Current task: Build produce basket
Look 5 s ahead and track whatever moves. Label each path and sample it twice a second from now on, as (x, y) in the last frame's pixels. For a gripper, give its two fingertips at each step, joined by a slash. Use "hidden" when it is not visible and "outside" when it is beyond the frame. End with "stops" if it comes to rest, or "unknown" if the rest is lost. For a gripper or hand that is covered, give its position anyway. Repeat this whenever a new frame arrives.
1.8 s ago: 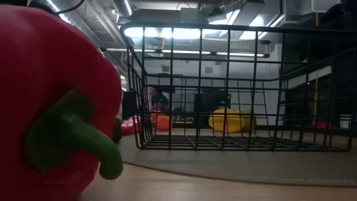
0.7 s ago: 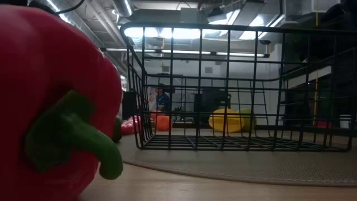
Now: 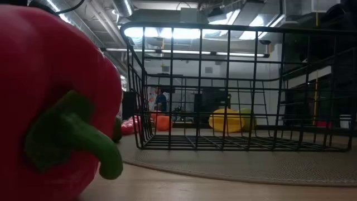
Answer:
left gripper: (73, 47)/(50, 47) (73, 47)/(50, 47) (73, 47)/(50, 47) (71, 44)/(48, 44) (74, 42)/(52, 44) (84, 28)/(62, 38) (80, 43)/(57, 47) (81, 49)/(59, 52) (96, 46)/(72, 51) (122, 37)/(93, 48) (129, 37)/(97, 49)
right gripper: outside outside outside (297, 13)/(306, 21) (295, 9)/(291, 19) (292, 10)/(284, 21) (287, 17)/(281, 25) (285, 20)/(280, 27) (285, 21)/(280, 28) (285, 22)/(280, 29) (283, 24)/(280, 30)

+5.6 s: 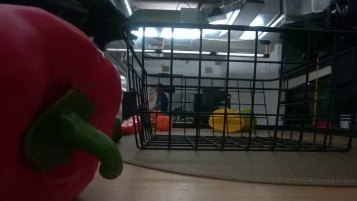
left gripper: (137, 38)/(102, 51) (134, 44)/(96, 49) (112, 81)/(75, 81) (103, 106)/(67, 106) (100, 116)/(64, 116) (100, 122)/(64, 122) (99, 125)/(64, 125) (96, 123)/(63, 123) (94, 121)/(62, 121) (93, 121)/(62, 121) (96, 123)/(64, 123)

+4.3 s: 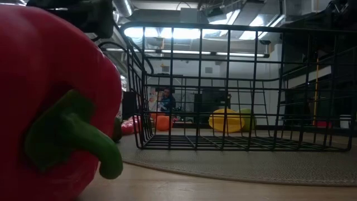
tangerine cluster with leaves: hidden hidden hidden hidden hidden hidden hidden (175, 27) (180, 21) (187, 13) (189, 23)
left gripper: (92, 120)/(61, 120) (95, 122)/(63, 122) (98, 125)/(65, 125) (97, 127)/(72, 127) (95, 128)/(81, 128) (94, 128)/(84, 128) (117, 94)/(108, 94) (155, 38)/(145, 40) (175, 10)/(165, 12) (182, 3)/(170, 5) (188, 6)/(171, 10)

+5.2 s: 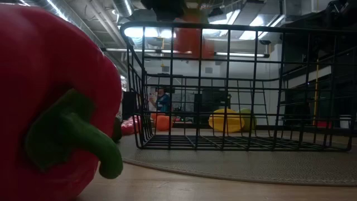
tangerine cluster with leaves: (192, 37) (191, 126) stops
red radish with green leaves: (128, 126) (128, 126) (128, 126) (128, 126) (128, 126) (128, 126) (128, 126) (134, 110) (149, 68) (165, 26) (200, 10)
left gripper: (197, 7)/(169, 14) (197, 7)/(166, 14) (179, 41)/(150, 44) (161, 75)/(134, 74) (149, 99)/(125, 97) (144, 111)/(124, 109) (140, 122)/(123, 122) (142, 110)/(128, 111) (155, 63)/(142, 64) (168, 15)/(156, 18) outside

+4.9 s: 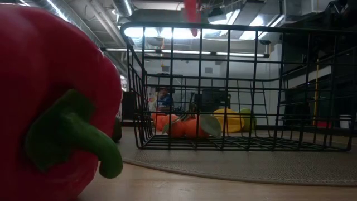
red radish with green leaves: (191, 9) (237, 12) (258, 124) stops
left gripper: outside (244, 0)/(225, 2) outside outside (142, 52)/(116, 61) (126, 72)/(98, 77) (110, 92)/(80, 94) (108, 115)/(78, 115) (112, 124)/(84, 124) (113, 118)/(86, 118) (113, 113)/(86, 113)
right gripper: (281, 26)/(279, 32) (281, 26)/(279, 32) (281, 26)/(279, 32) (283, 26)/(281, 32) (285, 26)/(283, 32) (288, 26)/(286, 32) (291, 26)/(288, 32) stops

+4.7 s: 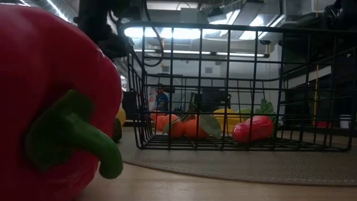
yellow pear: (113, 118) (113, 118) (113, 118) (113, 118) (113, 118) (113, 118) (113, 118) (123, 118) (154, 76) (185, 34) (197, 32)
left gripper: (113, 114)/(86, 114) (113, 113)/(86, 113) (113, 111)/(85, 111) (113, 109)/(84, 109) (115, 116)/(88, 116) (118, 123)/(95, 123) (118, 123)/(103, 123) (128, 120)/(114, 122) (158, 75)/(143, 78) (188, 29)/(172, 35) (198, 28)/(181, 33)

